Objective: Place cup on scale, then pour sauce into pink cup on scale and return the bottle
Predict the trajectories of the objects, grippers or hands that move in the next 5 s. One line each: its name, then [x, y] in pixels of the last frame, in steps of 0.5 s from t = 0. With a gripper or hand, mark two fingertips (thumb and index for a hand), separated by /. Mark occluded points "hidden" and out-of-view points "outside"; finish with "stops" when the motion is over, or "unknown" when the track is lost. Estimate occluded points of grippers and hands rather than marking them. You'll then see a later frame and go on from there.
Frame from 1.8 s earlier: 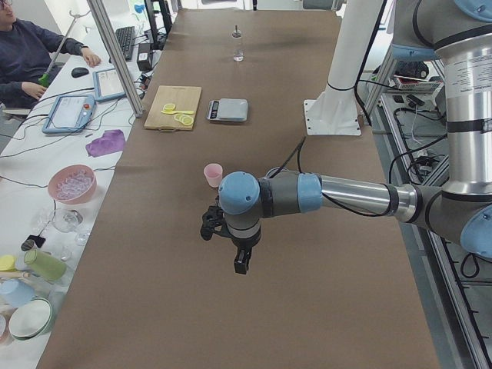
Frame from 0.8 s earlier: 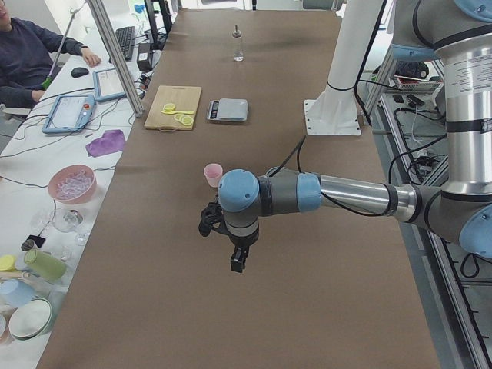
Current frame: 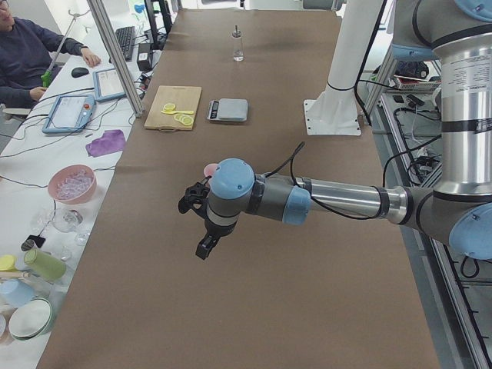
reacher stick with green handle: [58, 51] [58, 50] [58, 50] [54, 49] [52, 49] [56, 52] [58, 53] [57, 52] [55, 55] [53, 59] [54, 62]
hand on the right: [87, 62]/[93, 66] [87, 62]/[93, 66] [84, 61]/[90, 66] [61, 59]/[64, 65] [44, 57]/[43, 65] outside outside outside outside outside outside
robot's left gripper: [205, 254]/[223, 231] [194, 250]/[212, 227] [193, 244]/[208, 219] [200, 222]/[209, 198] [210, 202]/[214, 178] [210, 187]/[212, 168] [210, 181]/[213, 168] [209, 183]/[211, 172] [209, 181]/[210, 175] stops
robot's right gripper: [251, 16]/[250, 9] [251, 16]/[249, 9] [252, 23]/[249, 16] [254, 28]/[251, 22] [261, 29]/[258, 23] stops

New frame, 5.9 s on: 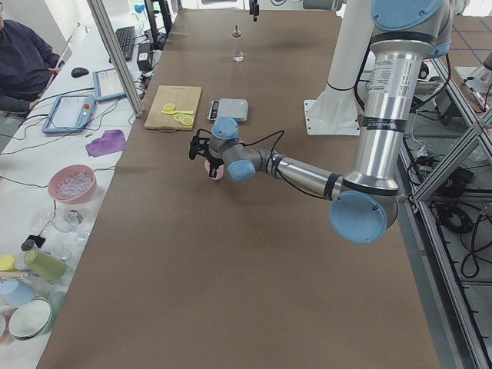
pink plastic cup: [214, 168] [217, 146] [220, 123] [225, 109] [230, 99] stops
hand on the right: [55, 68]/[49, 69] [55, 70]/[50, 73] [55, 72]/[51, 77] [56, 73]/[52, 79] [56, 74]/[52, 79] [56, 72]/[50, 76] [55, 70]/[48, 74] [55, 70]/[48, 73] [55, 69]/[47, 71] [55, 70]/[48, 73] [55, 71]/[49, 75]
robot's left gripper: [212, 172]/[212, 172] [210, 154]/[210, 154] [218, 127]/[218, 127] [226, 110]/[226, 110] [230, 101]/[230, 101] [230, 99]/[230, 99] [230, 102]/[230, 102] [232, 102]/[232, 101] [232, 101]/[232, 101] [233, 102]/[232, 92] [229, 106]/[231, 93]

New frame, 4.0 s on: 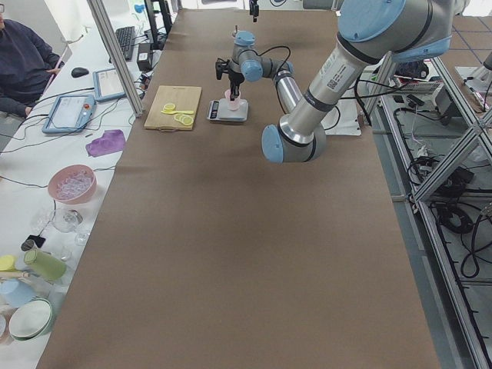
reacher stick with green handle: [53, 74] [54, 72] [55, 70] [54, 70] [48, 74] [42, 77] [40, 79] stops
hand on the left: outside outside outside [30, 108]/[27, 115] [25, 105]/[26, 114] [20, 102]/[24, 113] [18, 102]/[23, 112] [18, 103]/[23, 113] [18, 102]/[23, 111] [20, 99]/[23, 106] [19, 97]/[22, 104]
hand on the right: [55, 69]/[47, 71] [55, 70]/[48, 73] [55, 71]/[49, 75] [54, 71]/[48, 76] [48, 70]/[44, 77] [42, 70]/[39, 78] [40, 70]/[38, 79] stops
robot's left gripper: [232, 101]/[232, 100] [233, 102]/[232, 91] [228, 107]/[230, 94] [209, 131]/[217, 118] [185, 187]/[201, 172] [191, 253]/[206, 231] [198, 268]/[213, 245] stops
robot's right gripper: [264, 30]/[261, 24] [264, 30]/[261, 24] [262, 30]/[258, 24] [259, 29]/[254, 23] [259, 33]/[253, 27] [259, 35]/[251, 31] [256, 41]/[247, 36] [252, 46]/[242, 42] [252, 49]/[241, 46] [251, 52]/[240, 48] [250, 54]/[239, 50]

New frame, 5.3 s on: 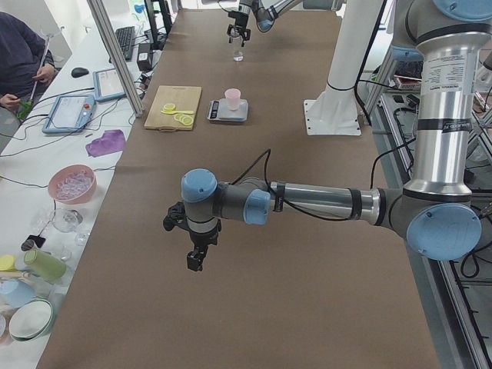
reacher stick with green handle: [38, 75] [38, 74] [37, 74] [38, 73] [40, 72] [38, 71] [34, 71] [29, 68] [28, 68] stops
hand on the left: [18, 97]/[21, 103] [22, 95]/[30, 103] [23, 99]/[31, 106] [23, 103]/[29, 110] [23, 106]/[26, 115] [21, 106]/[24, 114] [17, 104]/[21, 112] [11, 97]/[15, 105] stops
hand on the right: [38, 72]/[33, 78] [38, 70]/[34, 78] [34, 69]/[31, 78] [34, 68]/[32, 77] [36, 67]/[33, 75] [35, 66]/[32, 73] [34, 66]/[30, 72] [29, 61]/[25, 67] [26, 59]/[23, 65] [23, 58]/[22, 65] [21, 58]/[19, 65]

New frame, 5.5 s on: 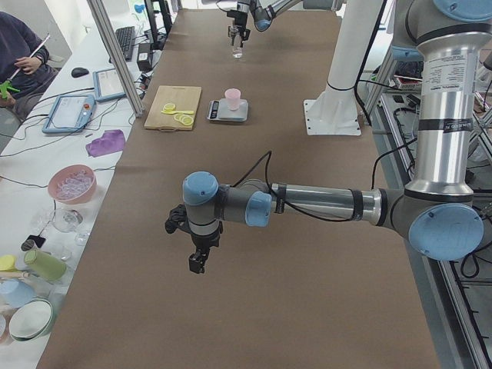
clear glass sauce bottle: [236, 43] [232, 41] [229, 39] [225, 38] [228, 38] [230, 38] [231, 44] [233, 48] [234, 52] [232, 58] [231, 61]
reacher stick with green handle: [22, 67] [24, 66] [26, 64] [28, 63] [29, 63] [29, 64] [29, 67] [29, 66] [29, 64] stops
hand on the left: [8, 95]/[12, 102] [10, 95]/[15, 101] [11, 96]/[19, 101] [12, 96]/[22, 100] [15, 97]/[24, 102] [16, 97]/[25, 104] [11, 94]/[21, 98] [10, 94]/[20, 96] [10, 94]/[20, 96] [12, 94]/[22, 97] [14, 95]/[24, 98]
robot's left gripper: [202, 271]/[215, 247] [210, 271]/[221, 247] [221, 277]/[231, 251] [223, 279]/[233, 253] [223, 279]/[233, 253] [223, 279]/[233, 253] [223, 280]/[233, 253] [224, 280]/[233, 254] [226, 282]/[235, 255] [234, 288]/[242, 261] [242, 293]/[249, 265]
robot's right gripper: [249, 55]/[241, 53] [246, 52]/[238, 50] [243, 50]/[236, 47] [238, 50]/[231, 48] [239, 51]/[232, 47] [242, 53]/[235, 48] [242, 57]/[235, 50] [245, 61]/[238, 54] [247, 63]/[239, 55] [245, 68]/[237, 61] [244, 71]/[236, 64]

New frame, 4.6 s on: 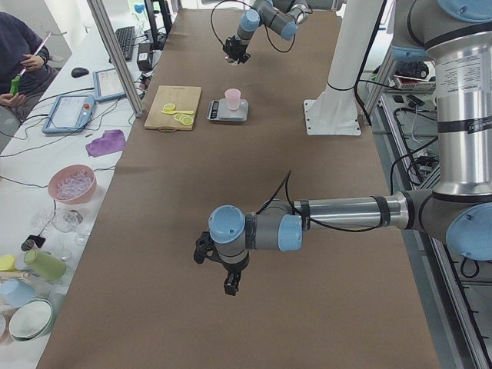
clear glass sauce bottle: [232, 58] [231, 61] [231, 64] [231, 66] [231, 68] [231, 69] stops
reacher stick with green handle: [30, 62] [30, 62] [31, 62] [32, 62] [33, 62] [34, 63] [35, 65] [37, 67] [45, 68] [51, 66] [54, 65]
hand on the left: [12, 95]/[22, 97] [15, 95]/[25, 98] [16, 95]/[26, 99] [18, 95]/[27, 99] [19, 95]/[28, 99] [20, 95]/[29, 100] [21, 96]/[29, 102] [21, 97]/[30, 103] [32, 100]/[33, 107] outside outside
hand on the right: [25, 55]/[21, 63] [22, 57]/[18, 65] [22, 58]/[19, 66] [23, 59]/[20, 67] [24, 60]/[22, 67] [26, 62]/[24, 69] [29, 65]/[27, 71] [32, 67]/[29, 72] [39, 73]/[36, 77] [47, 74]/[43, 79] [52, 75]/[48, 81]
robot's left gripper: [235, 289]/[243, 261] [242, 293]/[249, 266] [246, 297]/[253, 269] [250, 300]/[256, 271] [252, 302]/[258, 274] [254, 307]/[259, 278] stops

